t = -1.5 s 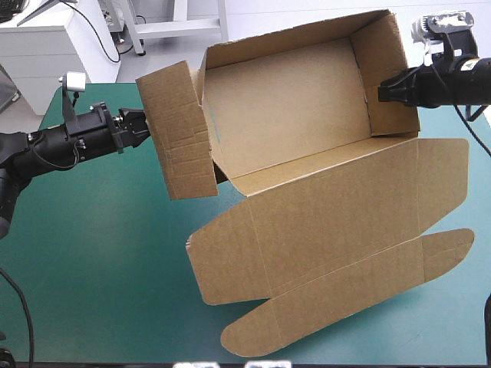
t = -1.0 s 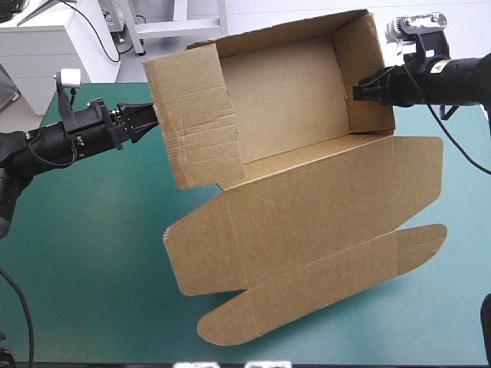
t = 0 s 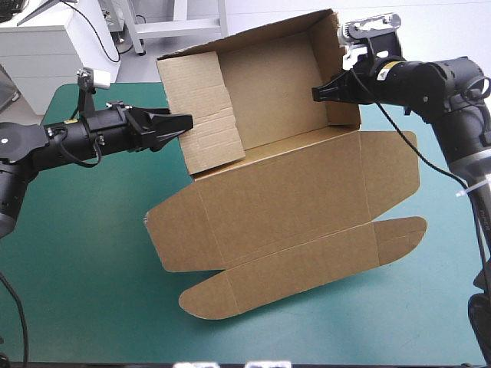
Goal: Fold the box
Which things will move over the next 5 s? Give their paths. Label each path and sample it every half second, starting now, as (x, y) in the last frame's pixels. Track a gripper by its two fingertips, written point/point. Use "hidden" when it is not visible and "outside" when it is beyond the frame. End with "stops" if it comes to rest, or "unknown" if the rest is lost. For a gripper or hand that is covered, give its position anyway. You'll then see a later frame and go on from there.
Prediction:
brown cardboard box: (275, 168) (273, 166) (271, 164) (270, 219) (270, 240) (267, 250) (265, 253) stops
left gripper: (193, 124)/(192, 119) (189, 118)/(186, 114) (186, 111)/(181, 108) (195, 144)/(190, 142) (199, 163)/(194, 162) (205, 176)/(188, 170) (208, 165)/(176, 156) (185, 163)/(152, 153) (152, 231)/(124, 213) (122, 293)/(97, 268) (104, 304)/(80, 276)
right gripper: (331, 82)/(335, 80) (327, 84)/(332, 82) (324, 86)/(329, 84) (319, 136)/(325, 134) (318, 160)/(323, 158) (305, 171)/(326, 166) (297, 158)/(335, 151) (306, 146)/(344, 138) (305, 153)/(342, 145) (303, 169)/(337, 161) (308, 179)/(332, 173)

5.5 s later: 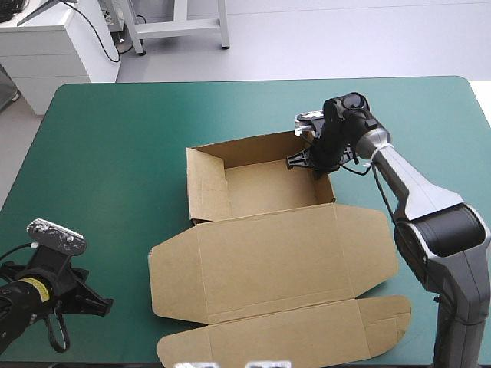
brown cardboard box: (274, 258) (330, 241) (386, 224) (431, 205) stops
left gripper: (101, 306)/(77, 277) (101, 306)/(77, 277) (101, 306)/(77, 277) (101, 306)/(77, 277) (101, 306)/(77, 277) (105, 307)/(81, 277) (107, 305)/(84, 275) (108, 303)/(85, 273) (107, 322)/(86, 290) (105, 339)/(86, 307) (108, 340)/(88, 308)
right gripper: (316, 179)/(322, 176) (379, 167)/(383, 165) (442, 155)/(444, 154) (480, 144)/(489, 146) (472, 109)/(487, 112) (391, 101)/(425, 95) (380, 124)/(417, 113) (384, 200)/(409, 179) (387, 270)/(404, 240) (390, 333)/(400, 296) (388, 338)/(399, 299)

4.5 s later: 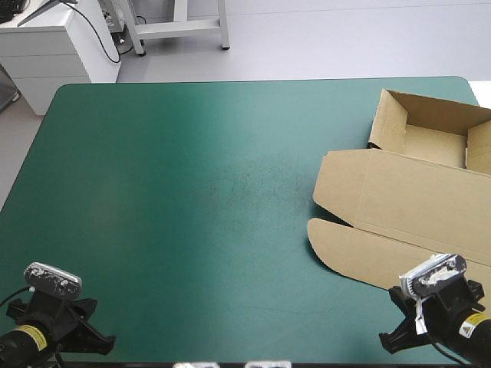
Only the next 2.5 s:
right gripper: (390, 333)/(400, 295) (388, 337)/(399, 299) (386, 342)/(398, 303) stops

